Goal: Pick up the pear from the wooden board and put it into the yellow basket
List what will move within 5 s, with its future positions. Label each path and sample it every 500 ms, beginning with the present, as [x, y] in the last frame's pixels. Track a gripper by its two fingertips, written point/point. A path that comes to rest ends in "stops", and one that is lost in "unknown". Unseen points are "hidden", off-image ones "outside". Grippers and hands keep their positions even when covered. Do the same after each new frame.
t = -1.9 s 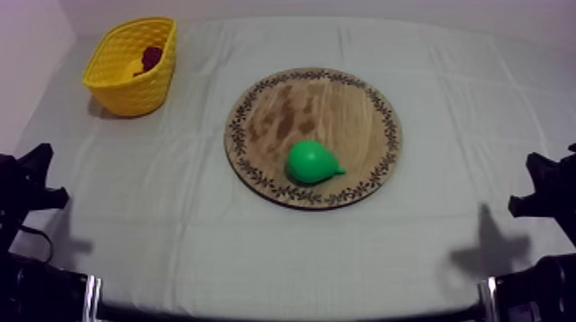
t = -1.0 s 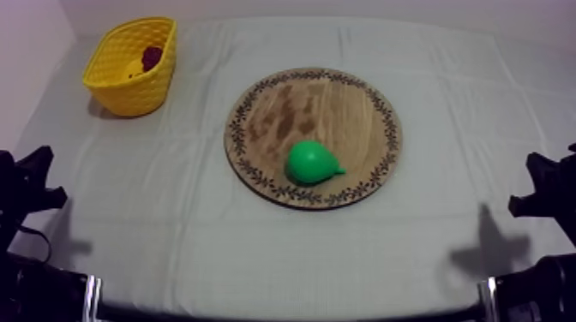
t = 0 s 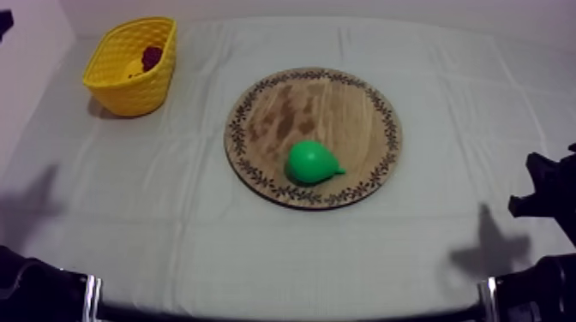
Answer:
robot's left gripper: [14, 25]/[14, 25] outside outside [279, 33]/[279, 33] [300, 74]/[301, 74] [310, 99]/[310, 99] [297, 85]/[314, 120] [275, 80]/[297, 144] [274, 99]/[291, 162] [286, 114]/[301, 173] [294, 126]/[307, 181]

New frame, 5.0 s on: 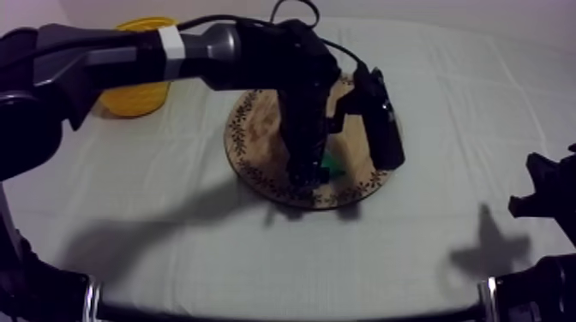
green pear: [312, 162] [312, 162] [309, 146] [276, 97] [186, 85] [140, 44] [125, 29] [131, 54] [131, 61] [131, 69] [131, 68]
robot's left gripper: [294, 126]/[307, 181] [299, 128]/[312, 180] [299, 125]/[310, 161] [262, 76]/[279, 111] [164, 79]/[188, 110] [120, 25]/[152, 40] [115, 33]/[146, 41] [124, 52]/[153, 59] [118, 44]/[162, 51] [105, 4]/[133, 2] outside

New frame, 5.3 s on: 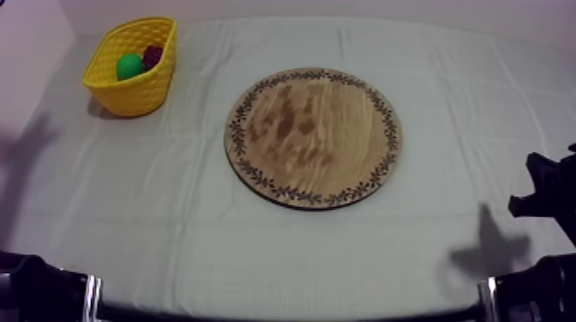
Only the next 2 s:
robot's left gripper: outside [2, 65]/[2, 65] [33, 127]/[33, 127] [44, 141]/[44, 141] [50, 151]/[50, 151]

